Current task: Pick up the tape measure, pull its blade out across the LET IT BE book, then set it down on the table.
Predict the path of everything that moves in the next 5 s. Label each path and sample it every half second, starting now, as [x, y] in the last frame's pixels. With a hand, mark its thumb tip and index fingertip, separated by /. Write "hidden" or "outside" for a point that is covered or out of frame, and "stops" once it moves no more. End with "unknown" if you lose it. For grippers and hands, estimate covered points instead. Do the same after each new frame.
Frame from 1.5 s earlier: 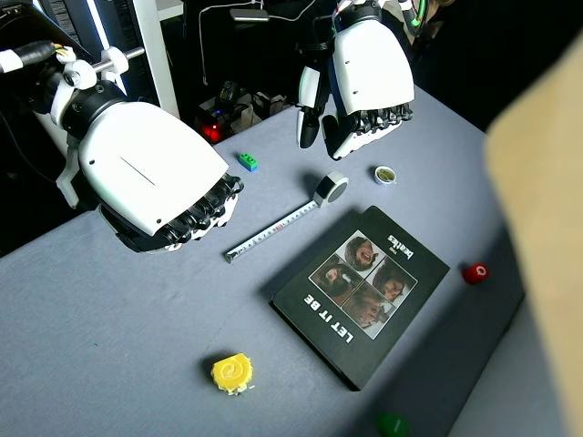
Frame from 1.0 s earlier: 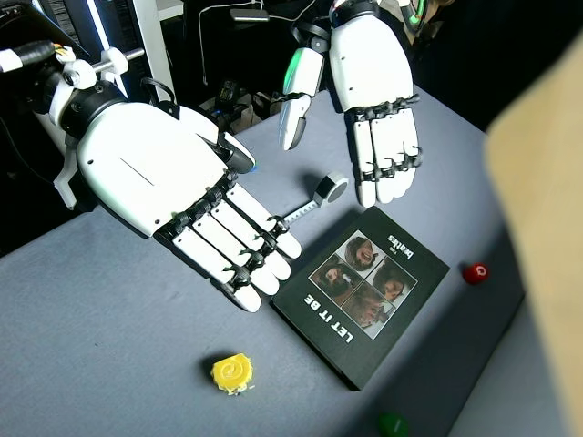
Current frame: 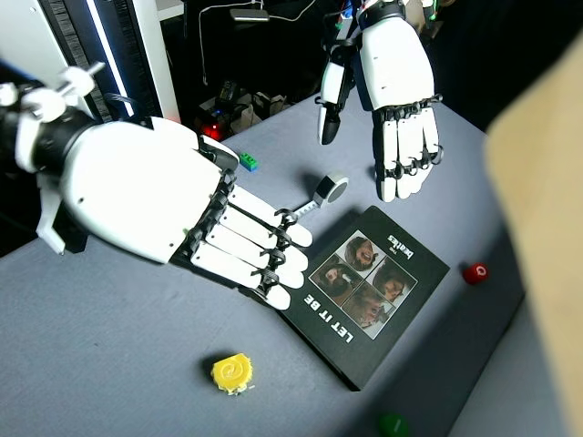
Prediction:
left robot hand: [237, 165]/[310, 241] [230, 171]/[302, 245] [224, 178]/[294, 250] [228, 187]/[294, 266] [243, 193]/[302, 286] [239, 169]/[306, 252] [236, 167]/[306, 243] [233, 169]/[304, 241] [231, 169]/[305, 238] [232, 166]/[308, 235] [234, 164]/[312, 231]
right robot hand: [325, 142]/[387, 199] [317, 135]/[357, 191] [310, 127]/[328, 183] [307, 129]/[313, 184] [311, 144]/[321, 197] [311, 152]/[322, 197] [317, 160]/[335, 199] [324, 167]/[351, 201] [326, 171]/[357, 202] [320, 169]/[348, 198] [313, 168]/[338, 195]

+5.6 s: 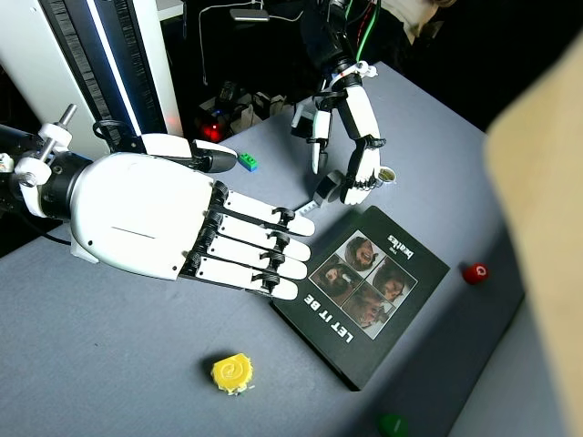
silver tape measure: [299, 212] [299, 212] [299, 212] [297, 212] [295, 212] [303, 213] [312, 213] [329, 216] [352, 222] [370, 227] [380, 231]
left robot hand: [236, 160]/[314, 229] [237, 158]/[314, 228] [237, 157]/[315, 225] [236, 157]/[315, 223] [235, 157]/[314, 221] [235, 163]/[316, 223] [234, 169]/[318, 224] [263, 185]/[341, 234] [312, 209]/[378, 249] [337, 225]/[395, 260] [326, 229]/[381, 266]
right robot hand: [317, 172]/[346, 200] [317, 173]/[342, 199] [320, 171]/[345, 198] [319, 172]/[340, 197] [318, 173]/[334, 196] [328, 171]/[343, 194] [338, 169]/[353, 193] [355, 171]/[372, 194] [377, 175]/[399, 197] [393, 178]/[418, 200] [401, 179]/[428, 202]

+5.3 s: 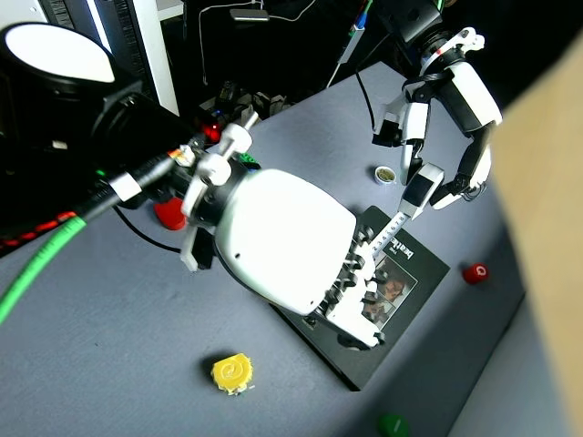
silver tape measure: [386, 233] [388, 234] [390, 234] [392, 233] [392, 233] [392, 233] [390, 234] [389, 234] [383, 235] [373, 239] [364, 246]
left robot hand: [319, 232]/[373, 269] [317, 265]/[368, 295] [322, 274]/[371, 304] [328, 278]/[375, 308] [329, 279]/[375, 308] [333, 288]/[374, 314] [341, 298]/[369, 317] [346, 302]/[363, 318] [333, 303]/[349, 317] [309, 309]/[330, 324] [287, 324]/[310, 340]

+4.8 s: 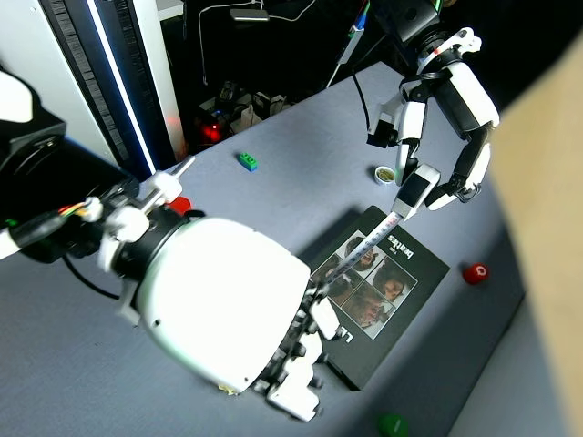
silver tape measure: [367, 244] [360, 250] [353, 256] [347, 261] [342, 266] [337, 271] [335, 273] [336, 272] [345, 270] [355, 270] [368, 272]
left robot hand: [295, 317]/[319, 332] [274, 334]/[298, 351] [253, 351]/[277, 369] [237, 365]/[263, 385] [224, 379]/[251, 398] [207, 394]/[235, 413] [200, 400]/[228, 419] [203, 396]/[231, 415] [237, 334]/[291, 415] [261, 238]/[345, 350] [254, 165]/[348, 238]
right robot hand: [402, 181]/[428, 204] [401, 181]/[428, 204] [401, 181]/[427, 204] [401, 181]/[428, 204] [401, 181]/[428, 204] [401, 181]/[427, 204] [399, 181]/[426, 204] [400, 181]/[428, 204] [403, 182]/[429, 204] [405, 186]/[430, 209] [410, 194]/[433, 217]

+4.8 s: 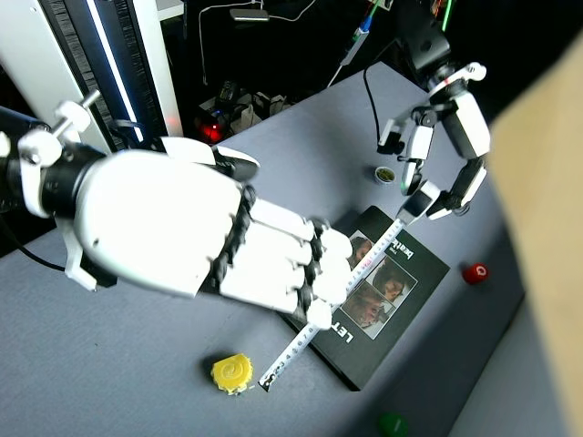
silver tape measure: [360, 271] [381, 274] [394, 269] [407, 264] [393, 261] [393, 261] [388, 263] [369, 269] [356, 257] [333, 229] [317, 217]
left robot hand: [257, 169]/[350, 249] [251, 158]/[346, 221] [251, 158]/[346, 220] [251, 158]/[345, 218] [249, 162]/[341, 222] [247, 166]/[339, 224] [242, 177]/[331, 238] [243, 176]/[332, 237] [245, 172]/[337, 232] [249, 168]/[342, 229] [249, 168]/[342, 229]
right robot hand: [406, 191]/[429, 214] [416, 198]/[438, 220] [426, 197]/[448, 219] [435, 196]/[457, 218] [427, 199]/[446, 219] [427, 199]/[446, 219] [424, 200]/[444, 220] [415, 200]/[435, 222] [409, 187]/[428, 210] [388, 169]/[406, 191] [372, 160]/[385, 183]

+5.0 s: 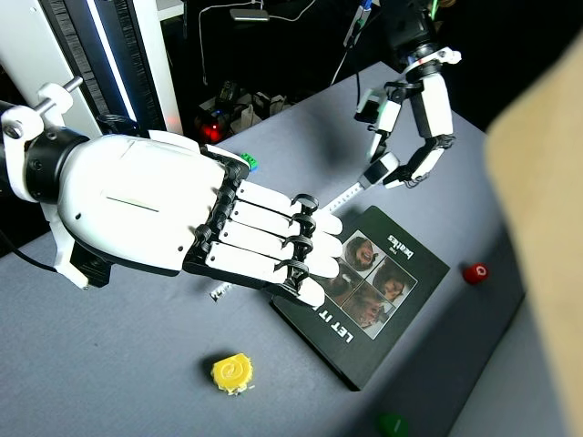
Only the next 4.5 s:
silver tape measure: [317, 217] [323, 222] [319, 221] [314, 221] [313, 225] [316, 236] stops
left robot hand: [249, 168]/[342, 229] [246, 169]/[338, 228] [245, 169]/[337, 227] [245, 169]/[335, 227] [244, 169]/[334, 227] [243, 169]/[334, 227] [243, 169]/[333, 226] [242, 170]/[329, 230] [236, 187]/[287, 235] [221, 205]/[237, 237]
right robot hand: [372, 160]/[385, 183] [367, 161]/[383, 183] [363, 164]/[378, 185] [358, 166]/[373, 188] [356, 169]/[377, 194] [360, 172]/[396, 204] [388, 163]/[441, 211] [380, 153]/[452, 221] [352, 162]/[399, 188] [335, 169]/[361, 151]

